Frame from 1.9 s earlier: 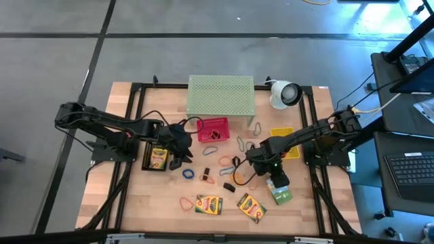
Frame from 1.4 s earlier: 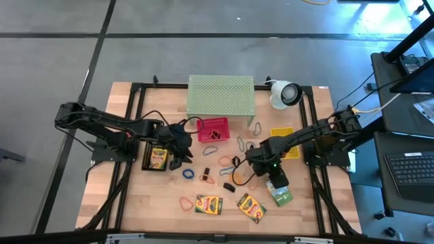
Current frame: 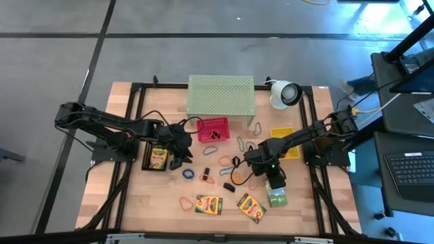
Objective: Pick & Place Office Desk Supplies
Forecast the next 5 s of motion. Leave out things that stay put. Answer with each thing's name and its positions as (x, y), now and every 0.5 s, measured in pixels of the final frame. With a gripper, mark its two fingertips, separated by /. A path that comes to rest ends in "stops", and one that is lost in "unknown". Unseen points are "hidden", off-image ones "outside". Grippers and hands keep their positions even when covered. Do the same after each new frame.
green and light blue box: (277, 194) (272, 189) (262, 181) (251, 169) (243, 155) (238, 148) (236, 150) (231, 153) (229, 153) (220, 145) (184, 134)
robot's left gripper: (192, 158)/(192, 163) (192, 158)/(192, 163) (196, 157)/(196, 162) (206, 147)/(206, 152) (220, 143)/(218, 151) (232, 143)/(230, 151) (231, 145)/(228, 152) (228, 153)/(224, 158) (226, 155)/(223, 158) (219, 148)/(217, 150) (180, 135)/(181, 137)
robot's right gripper: (273, 181)/(273, 181) (272, 179)/(272, 179) (266, 172)/(266, 172) (253, 159)/(253, 159) (245, 145)/(245, 145) (242, 145)/(242, 145) (240, 148)/(240, 148) (236, 147)/(236, 147) (235, 146)/(235, 146) (234, 142)/(234, 134) (244, 120)/(247, 111)

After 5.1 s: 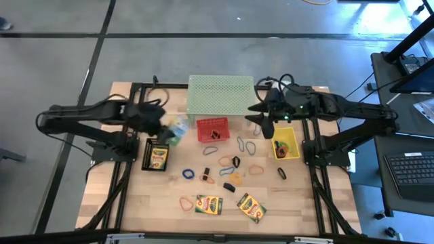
green and light blue box: (176, 131) (168, 142) (160, 152) stops
robot's left gripper: (172, 134)/(174, 136) (155, 150)/(158, 151) (155, 156)/(158, 157) (161, 158)/(163, 158) (156, 160)/(164, 161) (157, 149)/(163, 151) (169, 157)/(173, 160) (162, 158)/(166, 161) (156, 156)/(159, 159) (154, 154)/(156, 156) (162, 151)/(164, 153)

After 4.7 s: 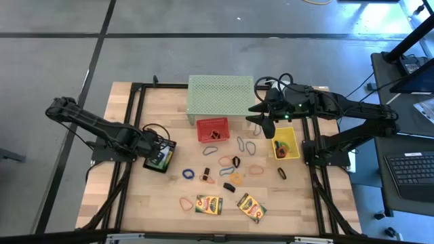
robot's left gripper: (151, 154)/(154, 155) (176, 157)/(177, 159) (197, 158)/(199, 161) (208, 168)/(211, 171) (204, 169)/(207, 171) (205, 170)/(208, 172) (207, 174)/(210, 176) (207, 175)/(210, 177) (208, 172)/(208, 172) (211, 173)/(211, 173) (207, 168)/(207, 168)

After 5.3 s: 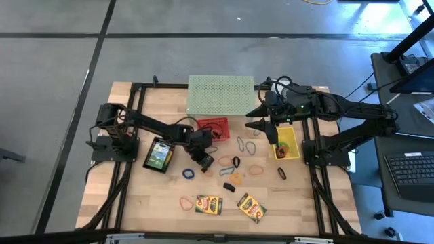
pink elastic band: (206, 172) (205, 172) (205, 173) (203, 173) (203, 174) (204, 156) (205, 139) (208, 132) (210, 131) stops
robot's left gripper: (207, 166)/(207, 166) (202, 168)/(205, 171) (200, 170)/(201, 173) (197, 169)/(197, 172) (197, 171)/(197, 172) (195, 169)/(195, 169) (200, 143)/(200, 143) (203, 130)/(203, 130) (205, 132)/(205, 132) (206, 131)/(209, 134) (206, 150)/(207, 152)

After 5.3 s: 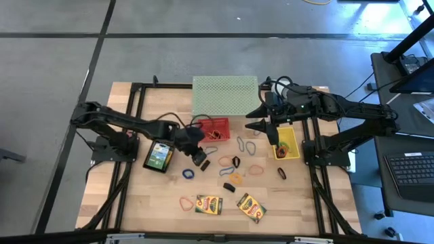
thick black elastic band: (205, 165) (205, 165) (205, 165) (205, 165) (205, 165) (205, 165) (205, 165) (205, 166) (205, 167) (203, 147) hidden
robot's left gripper: (204, 157)/(206, 158) (207, 161)/(209, 163) (203, 170)/(208, 175) (202, 164)/(207, 168) (206, 161)/(210, 165) (202, 163)/(206, 166) (200, 164)/(203, 169) (204, 169)/(207, 172) (207, 173)/(207, 173) (209, 149)/(209, 149) (209, 132)/(209, 132)

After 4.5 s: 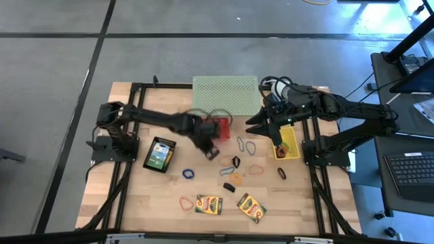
red basket: (213, 129) (213, 129) (214, 129) (214, 129) (214, 129) (214, 131) (214, 131) (215, 132) (216, 136) stops
robot's left gripper: (209, 149)/(209, 149) (209, 132)/(209, 132) (211, 135)/(211, 135) (211, 136)/(211, 136) (210, 136)/(211, 137) (209, 136)/(212, 140) (215, 136)/(218, 140) (213, 140)/(216, 144) (216, 148)/(218, 151) (219, 149)/(221, 152) (221, 157)/(222, 160)

